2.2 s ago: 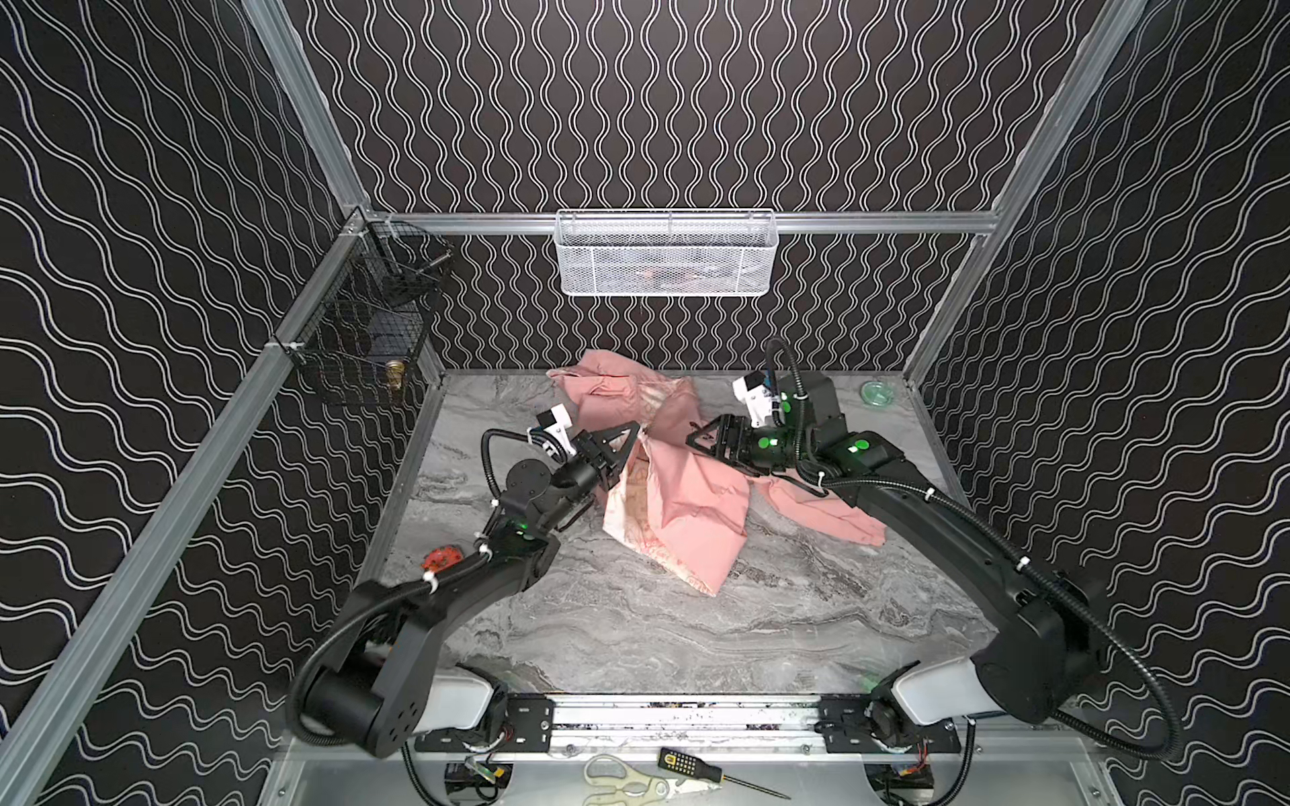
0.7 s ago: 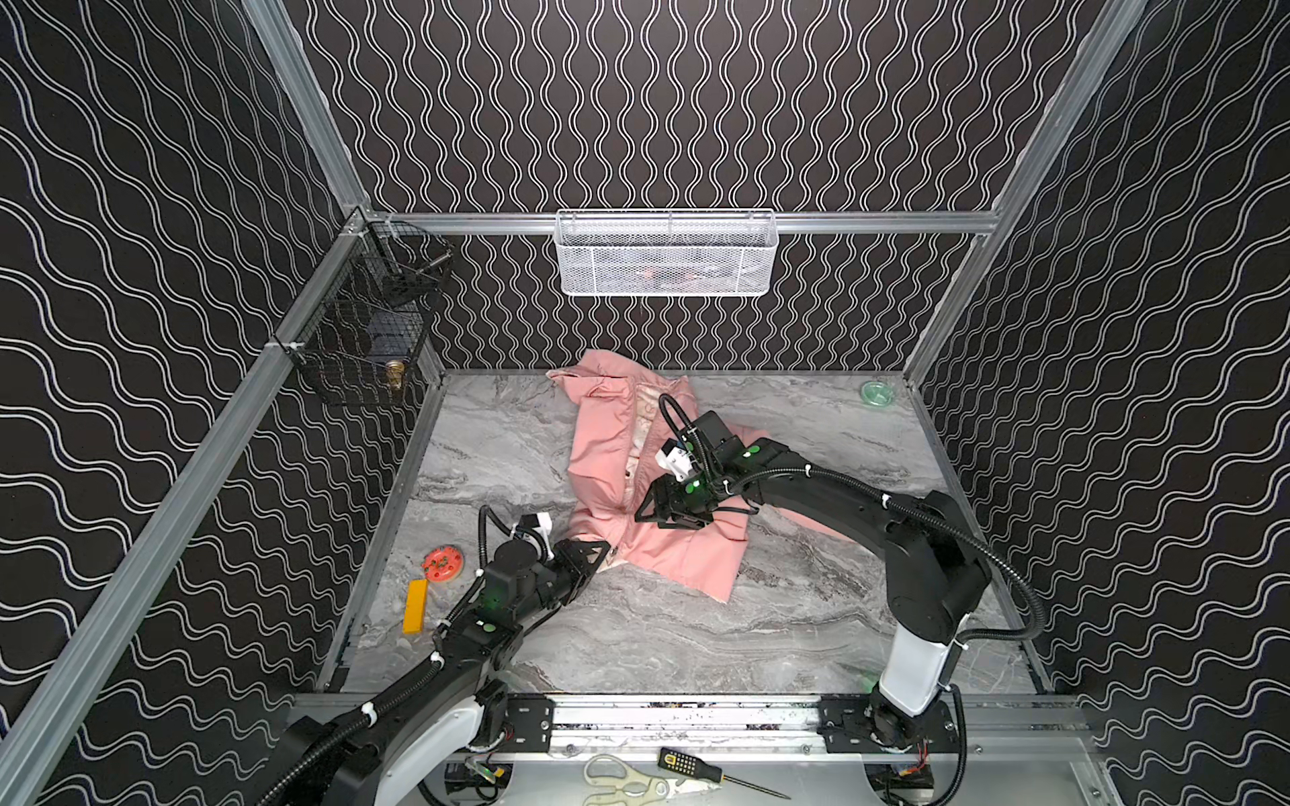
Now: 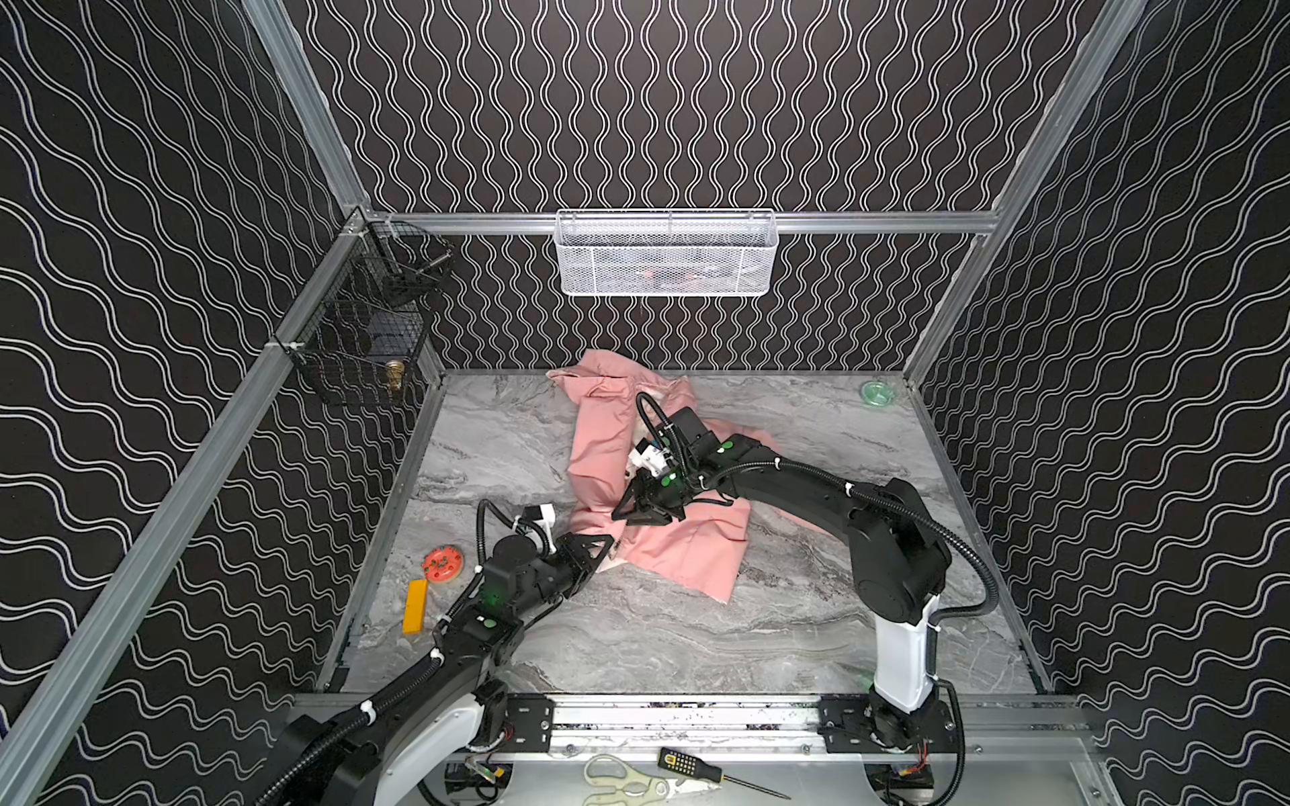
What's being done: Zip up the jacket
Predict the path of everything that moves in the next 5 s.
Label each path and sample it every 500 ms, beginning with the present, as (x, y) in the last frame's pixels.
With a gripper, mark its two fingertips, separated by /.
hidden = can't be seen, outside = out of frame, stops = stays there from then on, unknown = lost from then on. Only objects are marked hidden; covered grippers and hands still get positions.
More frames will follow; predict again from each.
robot's left gripper: (611, 542)/(612, 539) (607, 543)/(614, 532) (611, 535)/(619, 525) (618, 523)/(622, 519) (621, 521)/(622, 518) (629, 517)/(631, 511) (633, 505)/(633, 500) stops
robot's right gripper: (613, 517)/(623, 521) (611, 513)/(612, 513) (608, 510)/(609, 511) (606, 509)/(607, 509) (606, 504)/(613, 509) (624, 498)/(637, 509) (640, 495)/(649, 503) (637, 491)/(641, 494) stops

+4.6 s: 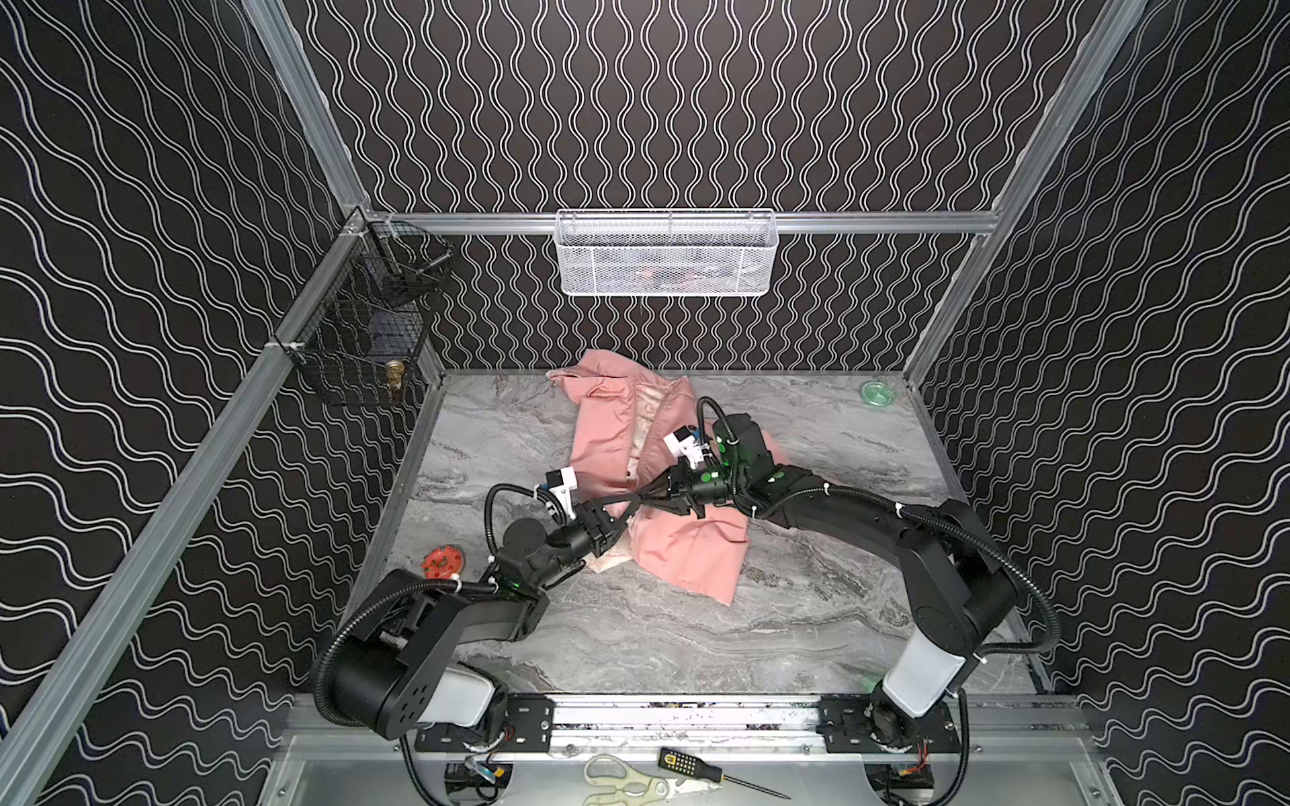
robot's right gripper: (636, 497)/(638, 499) (637, 497)/(638, 499) (635, 500)/(636, 501) (639, 493)/(646, 500) (639, 492)/(645, 499) (636, 491)/(643, 498) (622, 475)/(629, 485) stops

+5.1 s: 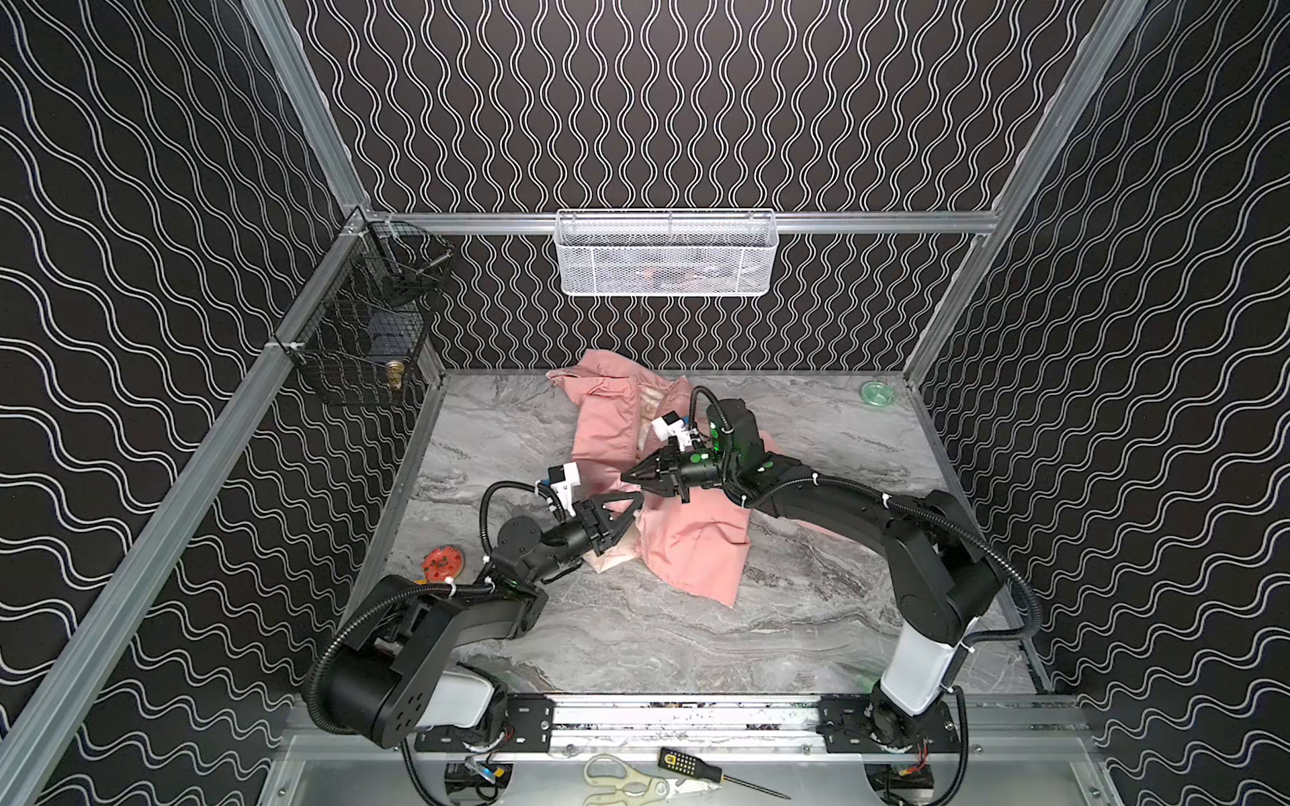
robot's right gripper: (622, 478)/(622, 479) (623, 476)/(623, 476) (630, 468)/(637, 479) (648, 479)/(652, 486) (645, 482)/(647, 486) (645, 484)/(646, 485) (642, 480)/(647, 490) (633, 459)/(636, 466) (650, 466)/(655, 480) stops

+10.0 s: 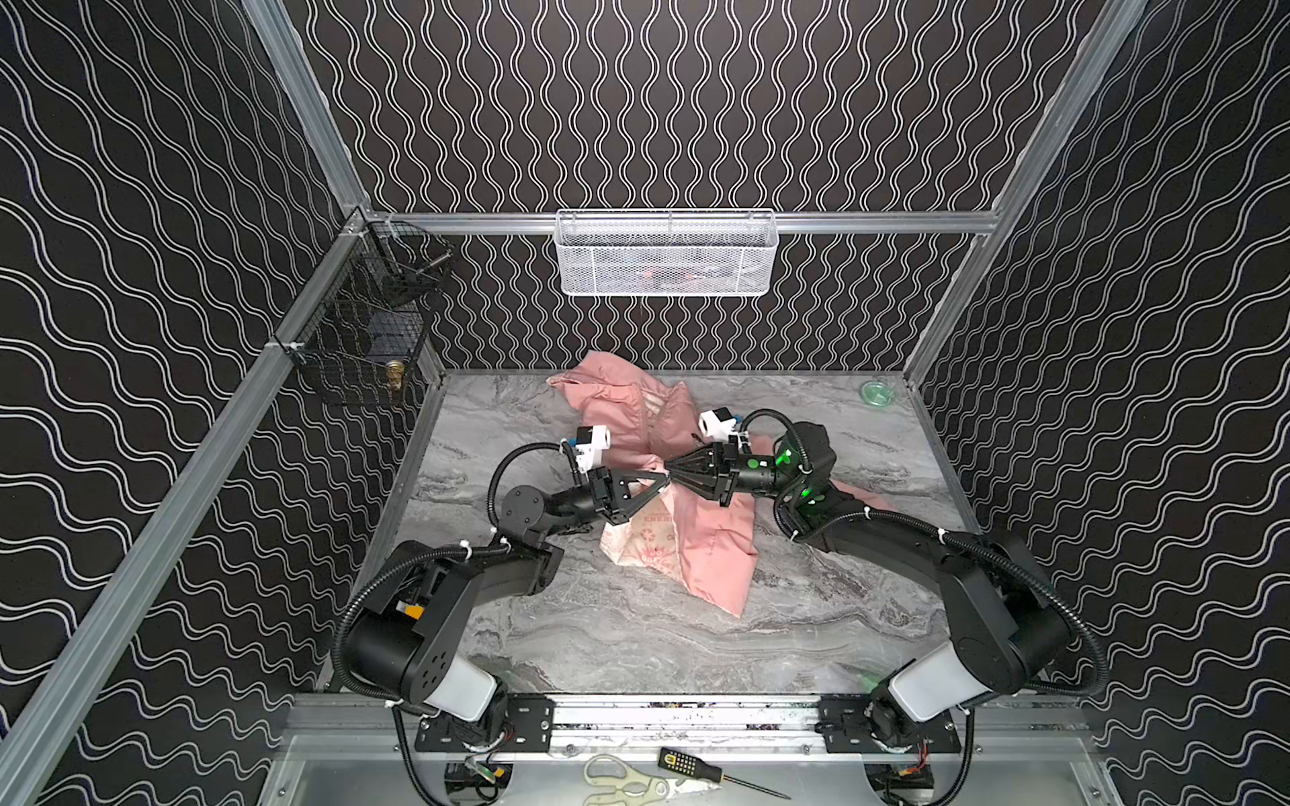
robot's left gripper: (665, 480)/(664, 479) (664, 481)/(664, 480) (664, 481)/(664, 480) (665, 482)/(664, 480) (665, 487)/(661, 479) (658, 488)/(656, 480) (642, 500)/(648, 493) (641, 503)/(649, 495) (662, 499)/(671, 493) stops

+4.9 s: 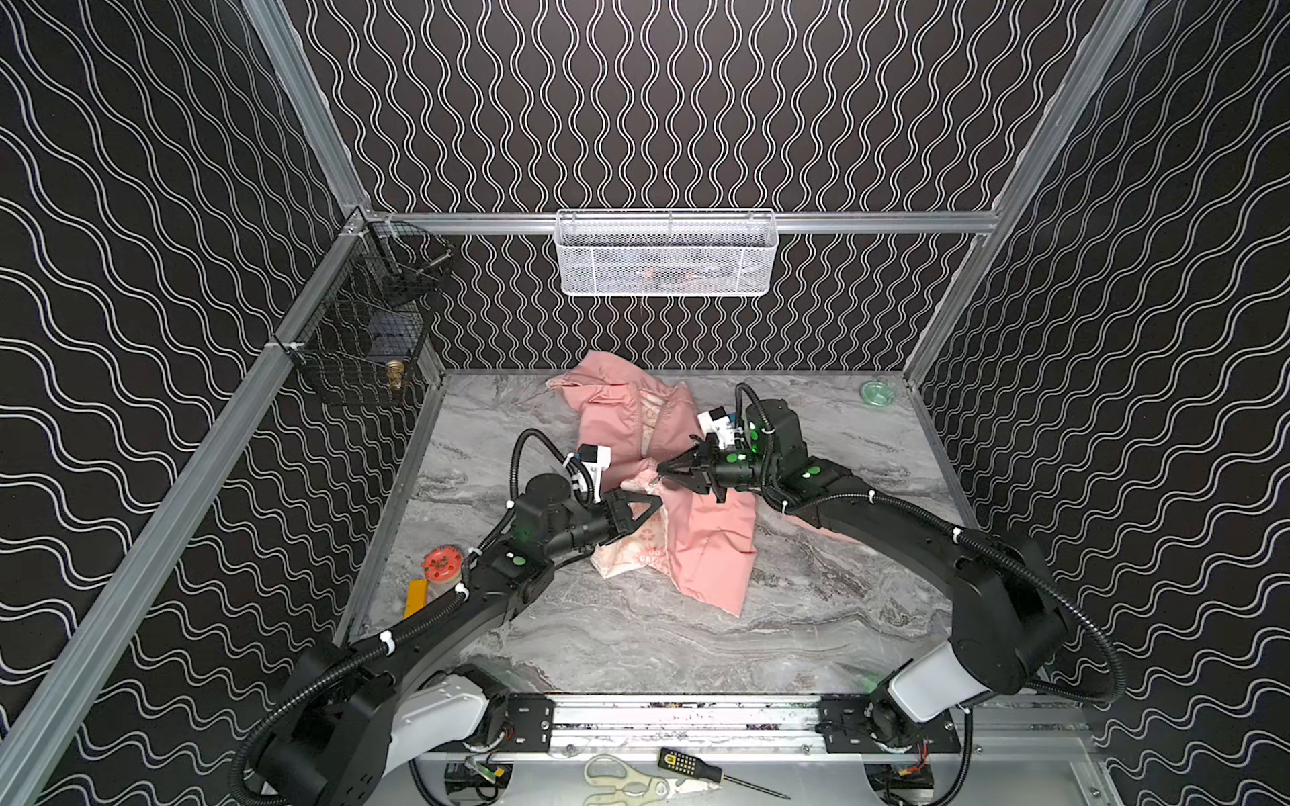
robot's left gripper: (660, 501)/(660, 501) (654, 503)/(655, 503) (652, 503)/(658, 497) (658, 494)/(659, 492) (658, 492)/(658, 492) (650, 491)/(650, 491) (644, 490)/(644, 490) (640, 498)/(646, 490) (627, 495)/(629, 486) (632, 488)/(633, 480) (637, 483)/(637, 483)

